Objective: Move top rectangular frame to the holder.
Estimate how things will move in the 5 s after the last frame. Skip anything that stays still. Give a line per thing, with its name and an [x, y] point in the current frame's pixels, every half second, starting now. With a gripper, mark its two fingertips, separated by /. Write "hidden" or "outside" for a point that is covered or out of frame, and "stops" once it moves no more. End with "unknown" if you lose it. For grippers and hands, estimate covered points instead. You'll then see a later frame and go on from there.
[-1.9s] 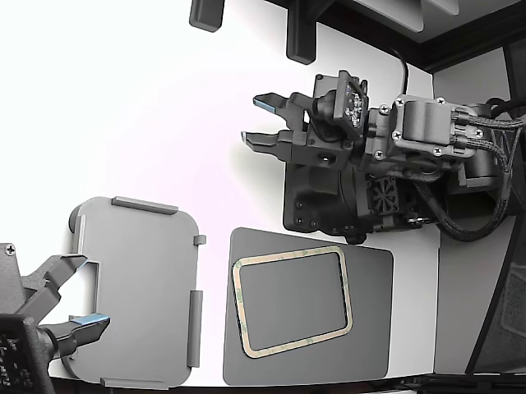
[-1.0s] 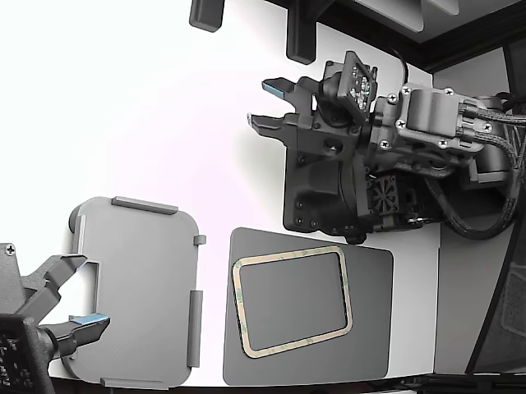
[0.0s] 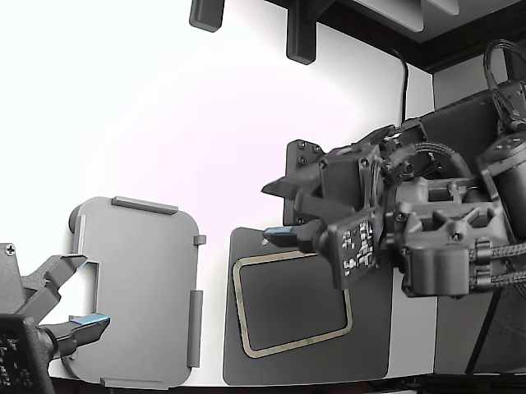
tan rectangular frame: [293, 300] [293, 300] [293, 300] [293, 300] [293, 300] [293, 300] [293, 300] [293, 300] [293, 296] [296, 303] [293, 322]
right gripper: [261, 190]/[264, 235] [244, 263]/[258, 295] [249, 305]/[267, 330] [243, 313]/[268, 328] [238, 324]/[266, 329] [235, 331]/[262, 330] [235, 331]/[257, 328] [236, 329]/[247, 328] [237, 327]/[245, 325] [239, 319]/[248, 319] [230, 313]/[238, 316]

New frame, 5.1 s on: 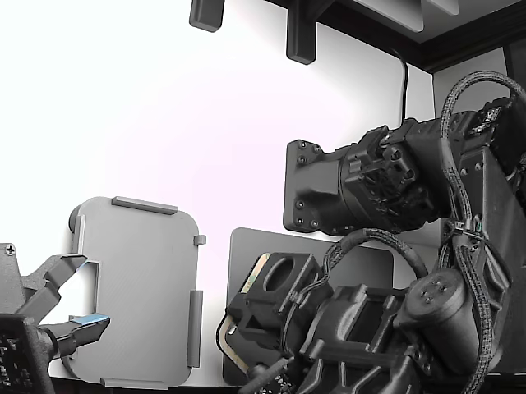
tan rectangular frame: [293, 326] [244, 316] [195, 307] [154, 298] [146, 295] [146, 295] [146, 294] [145, 293] [142, 293] [137, 294] [137, 294]
right gripper: [228, 312]/[236, 316] [199, 274]/[204, 279] [171, 236]/[173, 242] [146, 204]/[146, 212] [134, 200]/[134, 207] [132, 201]/[132, 208] [132, 202]/[132, 209] [132, 203]/[132, 210] [130, 202]/[130, 213] [135, 184]/[131, 203] [174, 136]/[163, 161]

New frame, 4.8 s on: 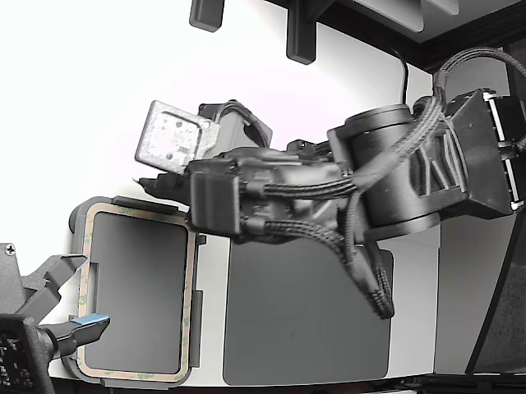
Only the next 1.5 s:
right gripper: [145, 161]/[136, 181] [217, 100]/[204, 131] [248, 97]/[236, 134] [255, 97]/[243, 132]

